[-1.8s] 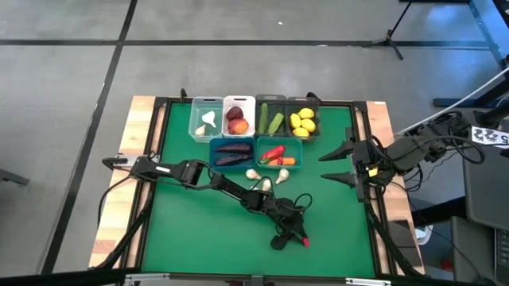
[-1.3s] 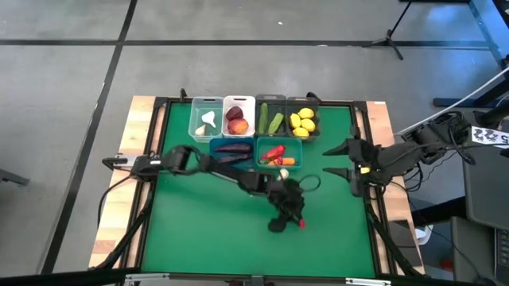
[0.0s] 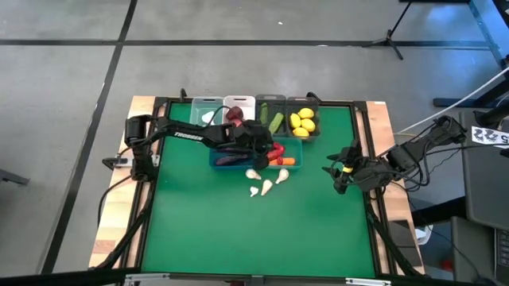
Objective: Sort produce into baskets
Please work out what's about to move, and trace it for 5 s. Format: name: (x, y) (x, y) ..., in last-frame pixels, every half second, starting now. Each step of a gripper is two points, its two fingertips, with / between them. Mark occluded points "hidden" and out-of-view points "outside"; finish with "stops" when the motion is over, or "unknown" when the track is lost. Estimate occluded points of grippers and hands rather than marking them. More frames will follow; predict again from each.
robot's left gripper: (275, 144)/(276, 149) (276, 160)/(274, 172) (262, 180)/(259, 192) (258, 182)/(257, 194) (257, 185)/(257, 197) (257, 188)/(257, 196) (257, 190)/(257, 193) (257, 191)/(257, 193) (255, 190)/(255, 203) (254, 184)/(255, 198) (258, 182)/(259, 196)

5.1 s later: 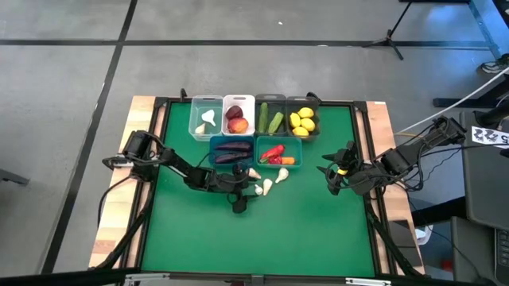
small white garlic bulb: (258, 190) (258, 190) (258, 190) (259, 191) (262, 189) (221, 125) (204, 119) (206, 129) (207, 133) stops
robot's left gripper: (258, 182)/(259, 196) (259, 183)/(261, 197) (259, 184)/(261, 196) (259, 186)/(260, 194) (263, 186)/(263, 195) (221, 121)/(227, 128) (201, 119)/(208, 123) (203, 116)/(213, 124) (234, 148)/(234, 161) (248, 175)/(250, 191) (267, 173)/(272, 188)

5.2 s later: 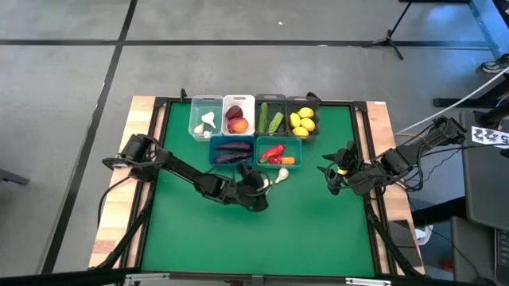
robot's left gripper: (266, 172)/(272, 185) (266, 180)/(266, 180) (263, 175)/(263, 175) (261, 174)/(261, 174) (259, 175)/(259, 175) (251, 202)/(251, 202) (247, 182)/(247, 182) (233, 175)/(233, 175) (243, 170)/(243, 170) (263, 196)/(263, 196) (264, 191)/(266, 197)

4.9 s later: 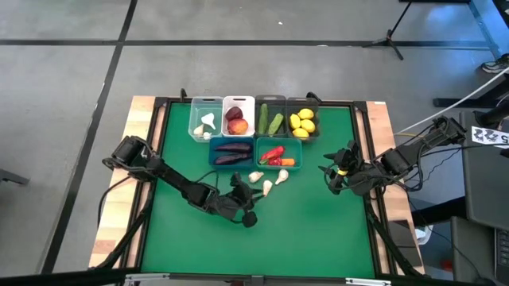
white garlic bulb: (255, 176) (255, 176) (255, 176) (257, 178) (258, 179) (258, 180) (259, 184) (244, 168) (220, 138) (210, 125) (208, 123)
robot's left gripper: (263, 192)/(265, 195) (258, 182)/(263, 193) (254, 174)/(260, 186) (254, 174)/(260, 185) (254, 176)/(261, 186) (256, 176)/(261, 183) (258, 184)/(261, 189) (246, 173)/(249, 179) (212, 136)/(216, 141) (201, 128)/(206, 133) (202, 120)/(211, 130)

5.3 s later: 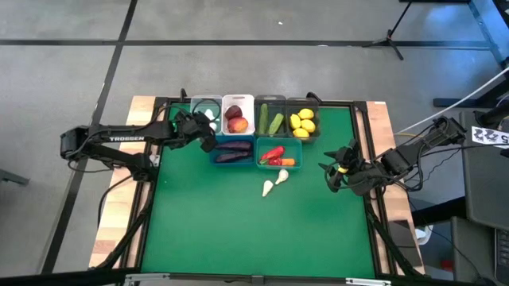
white garlic bulb: (268, 188) (268, 188) (268, 188) (268, 188) (267, 188) (267, 187) (262, 179) (249, 163) (232, 145) (203, 127) (201, 131)
robot's left gripper: (201, 120)/(211, 129) (222, 134)/(229, 146) (249, 168)/(253, 182) (264, 183)/(272, 196) (265, 181)/(273, 191) (265, 183)/(271, 191) (266, 185)/(271, 190) (271, 185)/(274, 190) (234, 142)/(237, 148) (203, 120)/(208, 125) (211, 124)/(219, 133)
robot's right gripper: (319, 163)/(324, 154) (316, 164)/(322, 155) (313, 168)/(319, 159) (311, 169)/(317, 160) (308, 173)/(314, 164) (307, 174)/(314, 164) (308, 178)/(313, 169) stops

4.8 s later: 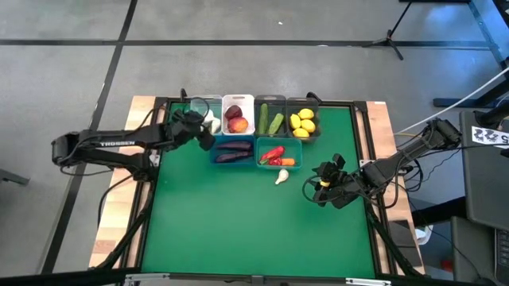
white garlic bulb: (282, 176) (282, 176) (282, 176) (282, 176) (282, 176) (282, 176) (283, 181) (282, 182) (242, 139) (212, 109) (209, 110)
robot's left gripper: (202, 118)/(211, 126) (239, 150)/(242, 161) (265, 175)/(271, 188) (279, 181)/(287, 193) (276, 174)/(284, 185) (277, 178)/(282, 185) (279, 181)/(279, 182) (281, 191)/(282, 192) (238, 138)/(239, 139) (201, 114)/(202, 114) (207, 116)/(208, 117)

